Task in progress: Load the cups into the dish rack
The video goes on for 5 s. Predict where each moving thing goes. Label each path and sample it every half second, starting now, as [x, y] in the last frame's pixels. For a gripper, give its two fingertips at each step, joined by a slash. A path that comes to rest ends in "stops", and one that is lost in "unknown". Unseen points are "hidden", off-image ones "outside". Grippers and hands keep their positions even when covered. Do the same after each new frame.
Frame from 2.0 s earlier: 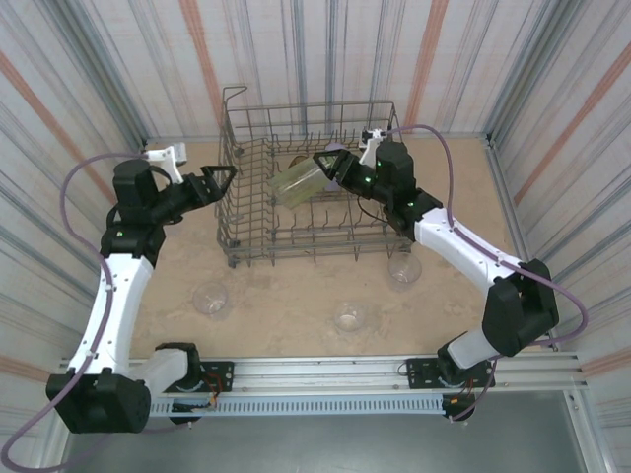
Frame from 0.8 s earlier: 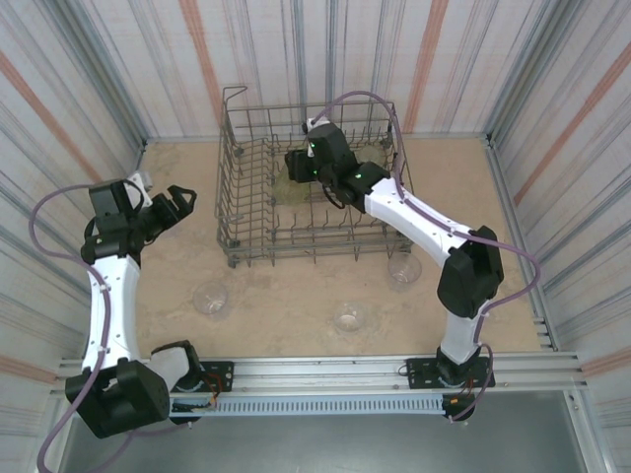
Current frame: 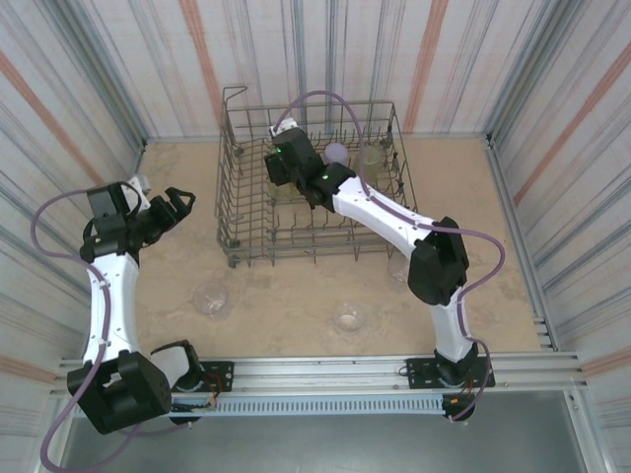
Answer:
translucent yellow-green cup: [282, 184] [283, 191] [283, 196] [285, 198] stops
robot's right gripper: [270, 159]/[293, 150] [268, 165]/[290, 156] [268, 171]/[290, 162] [272, 172]/[294, 165] [268, 174]/[290, 167] [264, 178]/[291, 170] [262, 181]/[295, 172] [265, 168]/[300, 161] [279, 174]/[315, 167] [314, 186]/[350, 183] [338, 200]/[375, 200]

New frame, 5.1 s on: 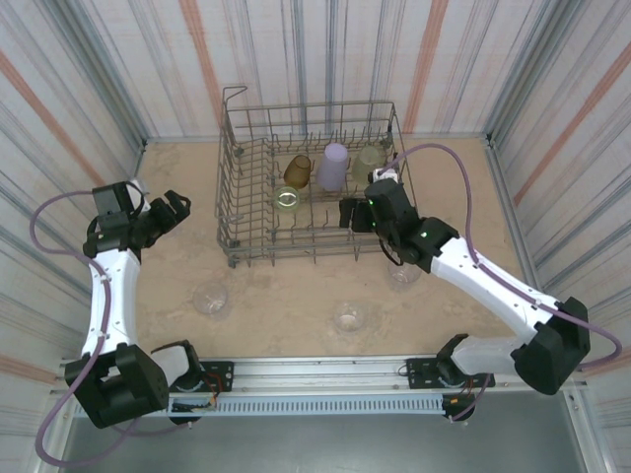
robot's right gripper: [341, 204]/[378, 205] [340, 232]/[377, 230] [327, 265]/[364, 260] [324, 291]/[357, 285] [328, 313]/[348, 308] [330, 316]/[342, 313] [334, 314]/[335, 314] [344, 299]/[345, 299] [366, 278]/[367, 278] [384, 241]/[385, 241] [387, 205]/[388, 205]

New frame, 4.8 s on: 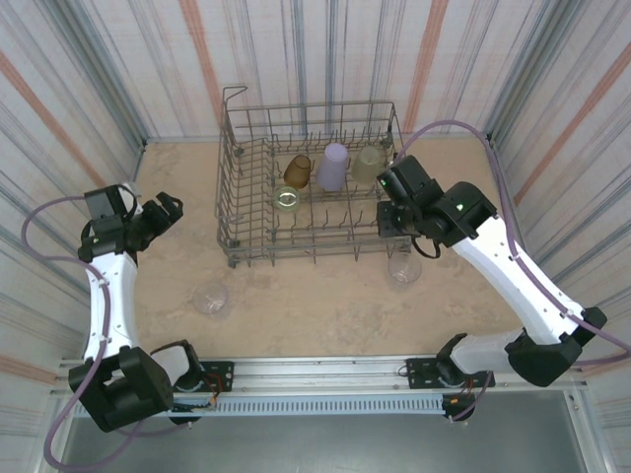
small clear cup: hidden hidden [368, 178] [343, 166] [327, 163] [312, 153] [305, 147] [300, 146] [298, 148] [300, 156] [301, 158]
robot's left gripper: [156, 226]/[180, 204] [156, 214]/[183, 192] [171, 190]/[202, 172] [197, 183]/[229, 168] [222, 172]/[252, 158] [250, 165]/[276, 149] [266, 155]/[287, 137] [279, 156]/[295, 134] [283, 150]/[292, 135] [286, 155]/[296, 141] [280, 155]/[293, 143]
robot's right gripper: [390, 219]/[391, 219] [381, 188]/[382, 188] [362, 170]/[363, 170] [339, 159]/[340, 159] [332, 151]/[332, 151] [319, 145]/[319, 146] [316, 138]/[316, 139] [306, 143]/[305, 143] [305, 143]/[305, 144] [308, 145]/[306, 149] [322, 157]/[327, 162]

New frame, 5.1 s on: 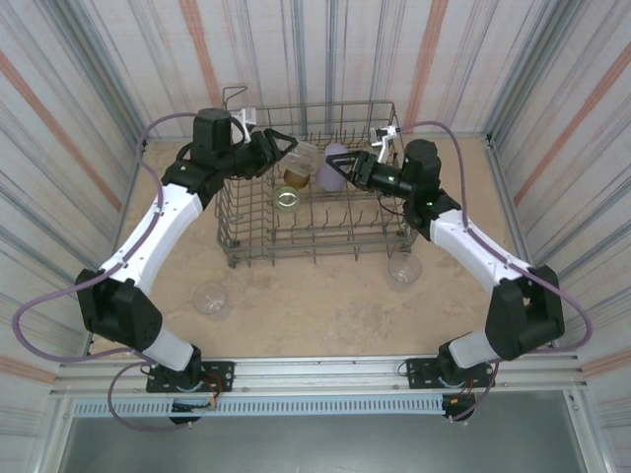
small clear cup: [301, 158] [314, 165] [328, 172] [333, 179] [333, 184] [333, 185] [332, 186] hidden [332, 186] stops
robot's left gripper: [282, 155]/[295, 144] [302, 150]/[322, 144] [318, 157]/[340, 157] [322, 165]/[344, 167] [320, 168]/[341, 171] [321, 174]/[343, 177] [322, 179]/[343, 183] [319, 182]/[346, 187] [315, 176]/[348, 181] [303, 151]/[340, 155] [284, 163]/[322, 168]
robot's right gripper: [328, 159]/[334, 164] [360, 184]/[385, 191] [380, 208]/[409, 213] [385, 218]/[415, 224] [393, 224]/[423, 230] [397, 229]/[427, 235] [397, 230]/[427, 236] [396, 230]/[426, 237] [398, 227]/[428, 235] [398, 234]/[428, 243] [395, 245]/[427, 255]

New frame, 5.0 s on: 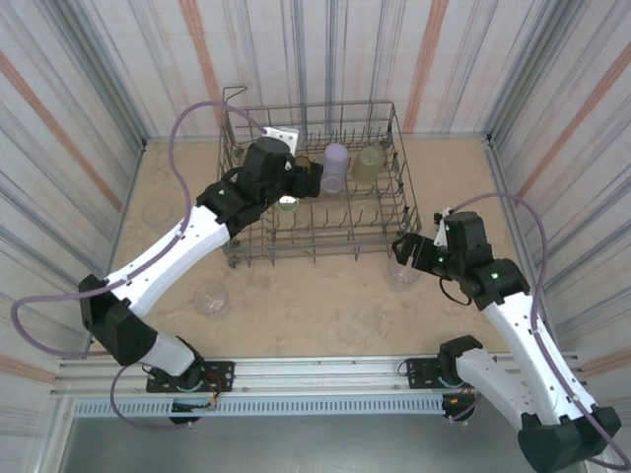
large clear cup: [403, 271] [403, 271] [403, 271] [403, 271] [403, 271] [403, 272] [403, 274] [414, 274] [425, 273] [439, 262] [448, 237]
robot's left gripper: [283, 163]/[321, 169] [253, 177]/[292, 178] [239, 184]/[276, 182] [235, 189]/[272, 186] stops
robot's right gripper: [394, 246]/[426, 256] [381, 260]/[412, 265] [379, 263]/[402, 266] [379, 266]/[395, 268] [381, 267]/[392, 268] [385, 269]/[390, 270] [390, 267]/[391, 267] [408, 266]/[409, 266] [418, 266]/[419, 266] [437, 257]/[438, 257] [455, 229]/[456, 229]

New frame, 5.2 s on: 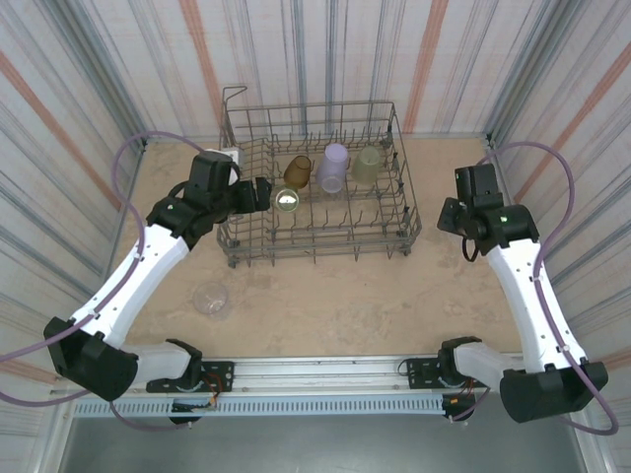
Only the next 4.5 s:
large clear cup: [451, 228] [428, 201] [405, 174] [363, 161] [341, 157] [324, 154] [315, 153] [311, 152] [311, 155] [311, 164]
robot's left gripper: [233, 192]/[269, 188] [231, 189]/[267, 185] [233, 186]/[268, 182] [242, 177]/[277, 172] [269, 172]/[295, 161] [288, 162]/[307, 149] [290, 161]/[306, 146] [293, 156]/[302, 144] [296, 159]/[306, 147] [285, 166]/[298, 156]
robot's right gripper: [457, 217]/[458, 217] [447, 185]/[448, 186] [409, 164]/[410, 164] [369, 152]/[369, 153] [348, 149]/[348, 149] [336, 149]/[336, 149] [333, 147]/[333, 147] [329, 145]/[329, 145] [325, 148]/[324, 151] [329, 153]/[330, 160]

